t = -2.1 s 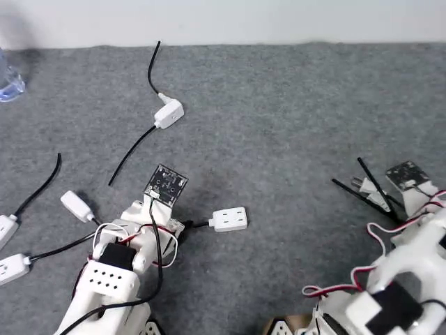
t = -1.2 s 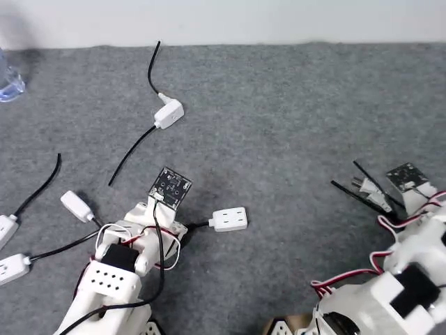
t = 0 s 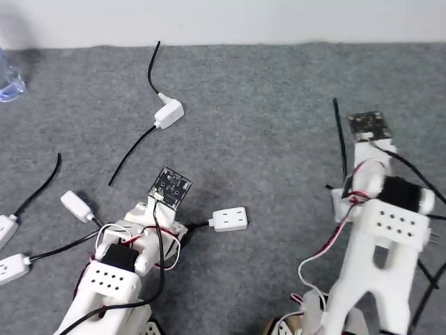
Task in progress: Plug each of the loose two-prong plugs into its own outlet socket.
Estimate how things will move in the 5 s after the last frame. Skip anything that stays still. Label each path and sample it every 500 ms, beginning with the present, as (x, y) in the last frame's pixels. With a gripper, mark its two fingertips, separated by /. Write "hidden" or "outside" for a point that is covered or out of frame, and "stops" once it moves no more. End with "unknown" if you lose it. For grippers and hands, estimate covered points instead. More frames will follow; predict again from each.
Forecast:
white two-prong plug with black cord: (346, 199) (311, 195) (305, 199) (299, 203) (293, 206) (293, 206) (293, 206) (293, 206) (295, 208) (297, 213) (294, 210)
right gripper: (341, 193)/(351, 193) (309, 188)/(318, 193) (304, 191)/(313, 197) (298, 194)/(308, 202) (294, 196)/(303, 206) (298, 202)/(314, 193) (304, 212)/(318, 178) (302, 211)/(298, 191) (302, 211)/(293, 198) (303, 216)/(293, 206) (298, 213)/(292, 203)

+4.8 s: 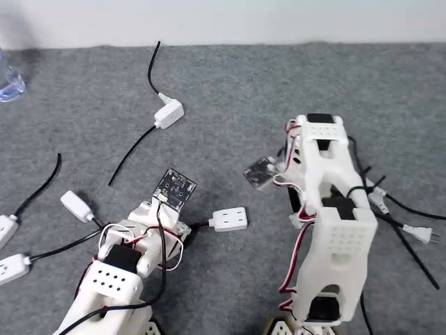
white two-prong plug with black cord: (299, 217) (287, 199) (294, 199) (294, 199) (293, 200) (286, 206) (279, 212) (275, 211) (273, 204) (275, 202) (277, 201)
right gripper: (304, 218)/(295, 209) (289, 204)/(287, 193) (296, 204)/(294, 193) (296, 204)/(294, 193) (295, 206)/(293, 194) (292, 211)/(290, 199) (288, 217)/(286, 205) (287, 216)/(286, 204) (282, 207)/(279, 197) stops

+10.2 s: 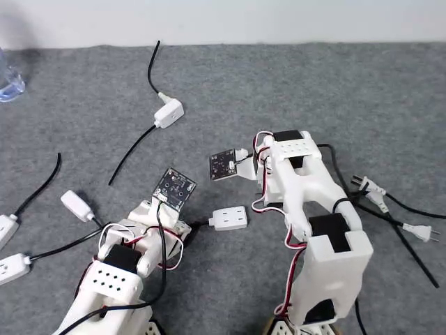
white two-prong plug with black cord: (272, 196) (273, 193) (269, 196) (243, 208) (248, 197) (243, 196) (245, 204) (245, 207) (238, 204) stops
white two-prong plug with black cord: (420, 232) (420, 239) (417, 245) stops
left gripper: (197, 222)/(200, 225) (197, 212)/(209, 219) (187, 172)/(231, 185) (186, 175)/(229, 188) (185, 167)/(231, 183) (192, 174)/(236, 198) (188, 173)/(234, 192) (186, 172)/(233, 190) (182, 171)/(228, 189) (181, 171)/(227, 189) (174, 174)/(219, 192)
right gripper: (278, 201)/(277, 191) (278, 199)/(279, 188) (273, 202)/(275, 192) (247, 214)/(249, 203) (252, 204)/(254, 193) (247, 202)/(249, 192) (249, 210)/(250, 199) (249, 212)/(251, 202) (242, 210)/(244, 199) stops

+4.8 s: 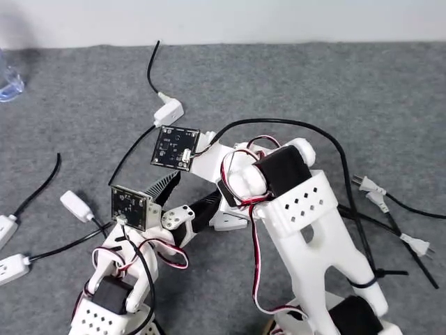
white two-prong plug with black cord: (236, 204) (239, 207) (242, 209) (244, 210) (242, 208) (240, 205) stops
left gripper: (180, 171)/(226, 189) (165, 180)/(208, 195) (151, 188)/(190, 202) (139, 195)/(176, 206) stops

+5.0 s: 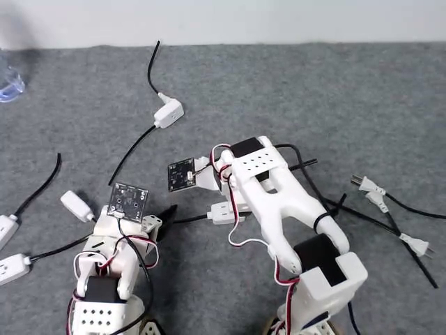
white two-prong plug with black cord: (238, 207) (238, 207) (238, 207) (238, 207) (238, 207) (238, 207) (238, 207) (235, 197) (199, 157) (140, 113) (110, 91)
white outlet socket with black cord: (227, 213) (227, 213) (227, 213) (227, 213) (227, 213) (227, 213) (227, 213) (225, 204) (190, 167) (134, 125) (106, 104)
left gripper: (139, 195)/(177, 204) (139, 195)/(177, 204) (139, 195)/(177, 204) (138, 196)/(177, 206) (137, 198)/(177, 211) (166, 199)/(198, 221) (213, 198)/(231, 228) (216, 195)/(227, 215) (182, 160)/(197, 175) (125, 123)/(147, 133) (96, 102)/(125, 109)
right gripper: (243, 210)/(240, 198) (238, 216)/(233, 195) (274, 199)/(301, 162) (309, 193)/(353, 165) (326, 202)/(368, 201) (337, 207)/(379, 209) (364, 212)/(406, 220) (362, 211)/(404, 216) (359, 210)/(402, 213) (356, 210)/(399, 212) (354, 209)/(397, 211)

